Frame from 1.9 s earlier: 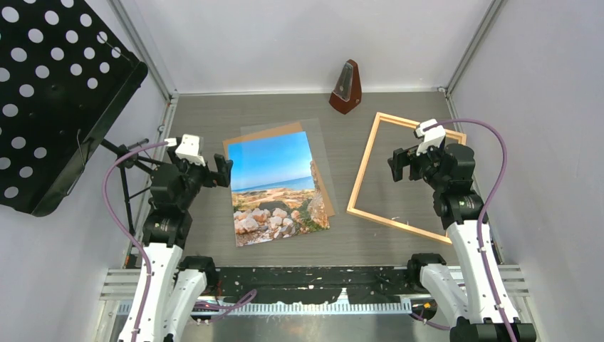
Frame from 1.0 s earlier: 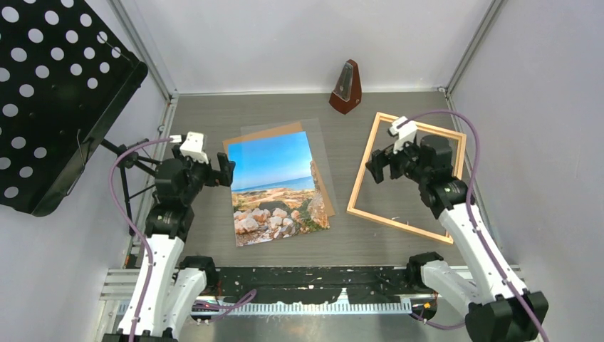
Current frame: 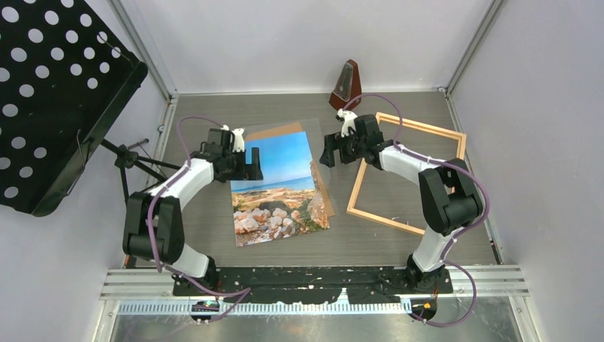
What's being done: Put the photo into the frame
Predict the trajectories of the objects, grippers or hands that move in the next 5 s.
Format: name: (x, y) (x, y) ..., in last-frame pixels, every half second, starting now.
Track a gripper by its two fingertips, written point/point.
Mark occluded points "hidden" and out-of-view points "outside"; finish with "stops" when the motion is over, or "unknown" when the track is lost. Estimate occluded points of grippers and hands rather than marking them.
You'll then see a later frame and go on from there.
clear plastic sheet: (285, 169) (285, 169) (285, 169) (286, 168) (288, 168) (287, 162) (288, 160) (293, 156) (310, 147) (347, 140) (371, 148)
robot's left gripper: (239, 178)/(262, 177) (242, 183)/(265, 182) (244, 183)/(267, 182) (247, 182)/(268, 180) (247, 182)/(269, 180) (248, 182)/(269, 180) (253, 181)/(274, 180) (254, 181)/(275, 180) (253, 167)/(274, 170) (260, 149)/(280, 151) (277, 151)/(296, 152)
robot's right gripper: (321, 161)/(339, 155) (316, 160)/(334, 156) (318, 159)/(336, 157) (314, 157)/(330, 156) (316, 154)/(329, 156) (318, 149)/(327, 152) (314, 156)/(319, 158) (319, 162)/(319, 162) (331, 150)/(331, 150) (363, 153)/(363, 153) (390, 156)/(390, 156)

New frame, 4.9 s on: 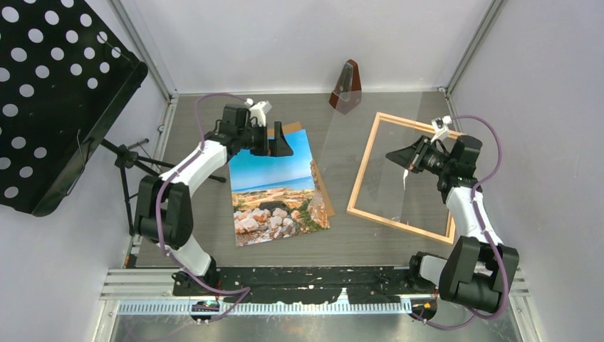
clear plastic sheet: (367, 147) (401, 153) (416, 162) (422, 166) (422, 166) (422, 166) (418, 167) (413, 168) (405, 167) (400, 167) (396, 167)
light wooden picture frame: (411, 175) (411, 175) (411, 175) (411, 175) (411, 175) (411, 175) (408, 182) (404, 188) (395, 188) stops
robot's left gripper: (274, 151)/(293, 153) (302, 148)/(321, 153) (332, 152)/(351, 160) (345, 170)/(359, 177) (349, 176)/(362, 183) (354, 183)/(363, 187) (355, 188)/(356, 188) (347, 193)/(348, 194) (339, 201)/(340, 201) (339, 205)/(340, 205) (339, 209)/(342, 209)
robot's right gripper: (387, 155)/(387, 155) (418, 165)/(418, 165) (445, 177)/(445, 177) (447, 181)/(447, 181) (446, 181)/(447, 181) (447, 181)/(447, 181) (446, 181)/(446, 182) (441, 179)/(441, 179) (434, 175)/(434, 175) (425, 172)/(426, 172) (424, 170)/(424, 170)

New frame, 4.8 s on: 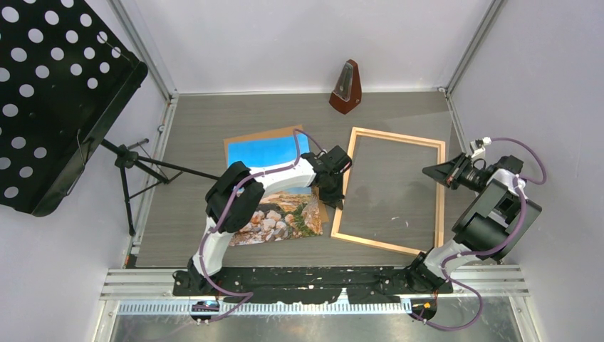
robot's left gripper: (340, 208)/(341, 208) (332, 210)/(351, 209) (325, 203)/(350, 203) (320, 185)/(345, 188) stops

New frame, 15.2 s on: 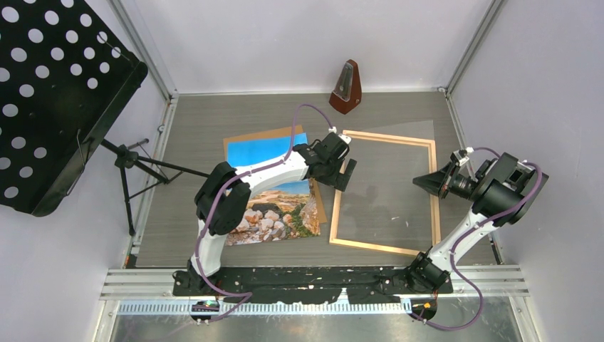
robot's left gripper: (321, 177)/(344, 187) (320, 177)/(344, 187) (320, 177)/(344, 187) (321, 177)/(344, 187) (331, 188)/(343, 193) (333, 191)/(340, 193) stops

